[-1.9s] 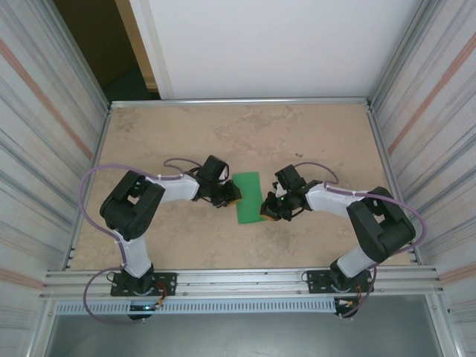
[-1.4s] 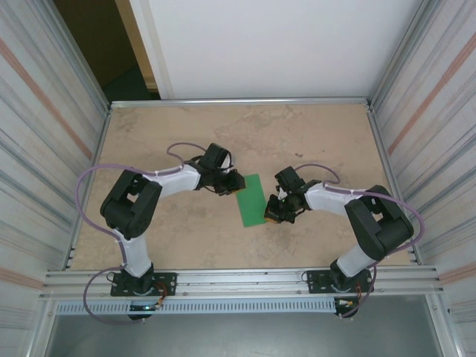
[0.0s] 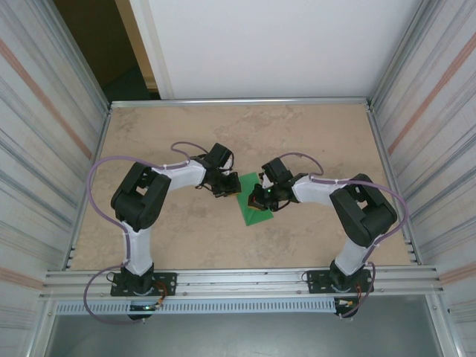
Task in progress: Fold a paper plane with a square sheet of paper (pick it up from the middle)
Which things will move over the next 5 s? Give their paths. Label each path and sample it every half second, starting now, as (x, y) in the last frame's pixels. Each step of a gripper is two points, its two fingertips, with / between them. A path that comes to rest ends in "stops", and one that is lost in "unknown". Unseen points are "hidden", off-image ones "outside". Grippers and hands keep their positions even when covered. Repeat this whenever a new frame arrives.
robot's left gripper: (238, 193)/(240, 193) (238, 193)/(240, 193) (238, 193)/(239, 193) (238, 193)/(240, 193) (238, 192)/(240, 192) (220, 174)/(223, 173) (230, 191)/(232, 191) (243, 200)/(243, 200) stops
robot's right gripper: (248, 205)/(248, 205) (246, 205)/(246, 205) (246, 205)/(246, 205) (246, 205)/(246, 205) (245, 205)/(246, 205) (238, 201)/(246, 204) (244, 203)/(246, 204) (245, 204)/(245, 204) (245, 204)/(245, 204) (253, 195)/(253, 195) (254, 200)/(254, 200)

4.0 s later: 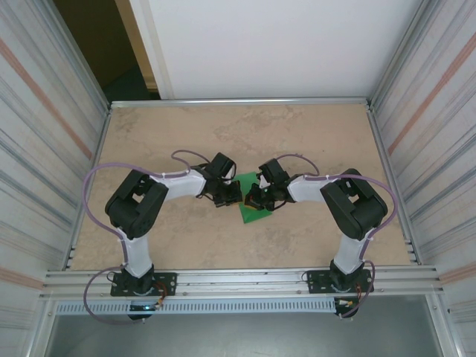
robot's left gripper: (241, 202)/(241, 202) (240, 202)/(241, 202) (240, 201)/(240, 201) (251, 197)/(251, 197) (249, 208)/(250, 208) (248, 212)/(248, 212) (241, 223)/(242, 223) (248, 211)/(248, 211) (243, 214)/(243, 214) stops
robot's right gripper: (245, 204)/(245, 204) (253, 195)/(253, 195) (254, 200)/(254, 200) stops

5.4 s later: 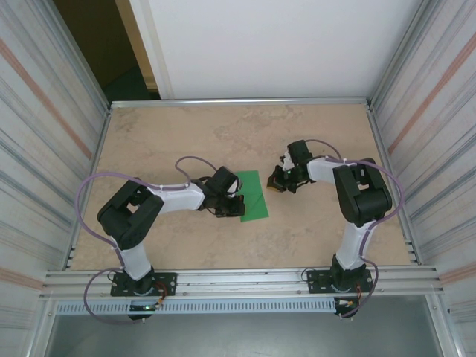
green sheet of paper: (250, 196) (249, 196) (249, 196) (249, 195) (249, 194) (248, 193) (247, 170) (247, 167) (250, 167) (246, 165) (236, 168)
robot's left gripper: (243, 214)/(243, 214) (244, 201)/(247, 200) (240, 202)/(242, 201) (240, 201)/(242, 200) (239, 201)/(242, 200) (224, 194)/(231, 189) (232, 191)/(242, 181) (241, 183)/(246, 178) (243, 180)/(245, 178) (239, 179)/(239, 179) (212, 164)/(212, 164)
robot's right gripper: (267, 186)/(267, 186) (262, 187)/(269, 190) (255, 197)/(261, 201) (253, 198)/(258, 201) (250, 200)/(252, 202) (250, 196)/(250, 196) (250, 170)/(251, 170) (250, 167)/(251, 168) (252, 168)/(254, 170) (262, 167)/(269, 175) (287, 167)/(300, 177)

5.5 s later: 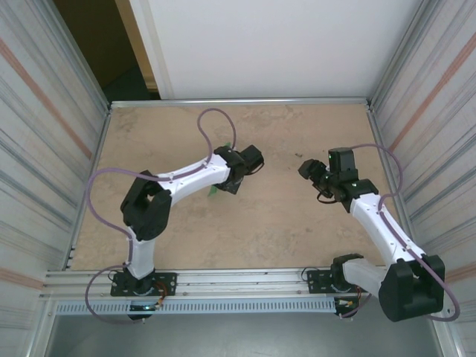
green sheet of paper: (225, 170) (235, 183) (235, 183) (235, 183) (245, 195) stops
robot's left gripper: (219, 182)/(219, 182) (246, 194)/(254, 195) (215, 175)/(228, 170) (194, 187)/(209, 178) (198, 186)/(212, 176) (213, 203)/(227, 194) (223, 205)/(231, 200) (227, 208)/(234, 204) (230, 206)/(237, 202) (231, 207)/(237, 204) (235, 201)/(238, 199)
robot's right gripper: (303, 170)/(316, 181) (304, 175)/(317, 186) (253, 182)/(263, 186) (228, 188)/(237, 192) (240, 202)/(248, 204) (249, 193)/(256, 197) stops

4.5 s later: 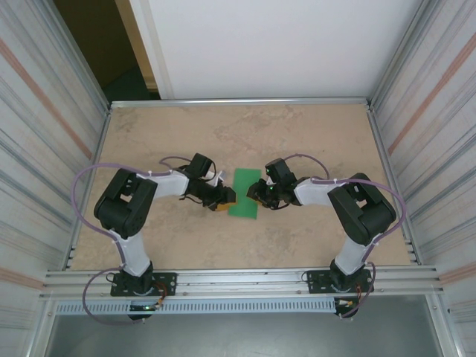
robot's left gripper: (231, 207)/(237, 204) (235, 201)/(238, 199) (237, 196)/(237, 196) (234, 194)/(234, 194) (233, 194)/(233, 194) (233, 194)/(233, 194) (229, 197)/(233, 193) (220, 185)/(226, 180) (234, 189)/(238, 187) (234, 192)/(237, 191) (234, 192)/(237, 192)
robot's right gripper: (249, 195)/(254, 199) (249, 196)/(254, 199) (248, 193)/(259, 198) (236, 204)/(249, 196) (233, 213)/(243, 202) (237, 208)/(242, 201) (238, 206)/(239, 206) (239, 213)/(239, 213) (240, 216)/(240, 216) (247, 208)/(247, 208) (246, 206)/(246, 206)

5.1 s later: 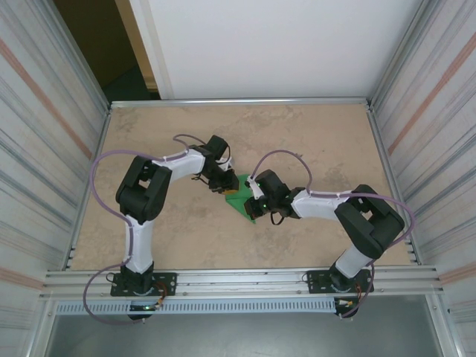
robot's left gripper: (234, 192)/(238, 191) (237, 187)/(241, 186) (237, 188)/(240, 188) (238, 188)/(240, 188) (238, 188)/(240, 188) (238, 188)/(240, 188) (236, 186)/(239, 185) (228, 191)/(231, 189) (238, 202)/(239, 201) (240, 203)/(242, 202) (238, 206)/(240, 205)

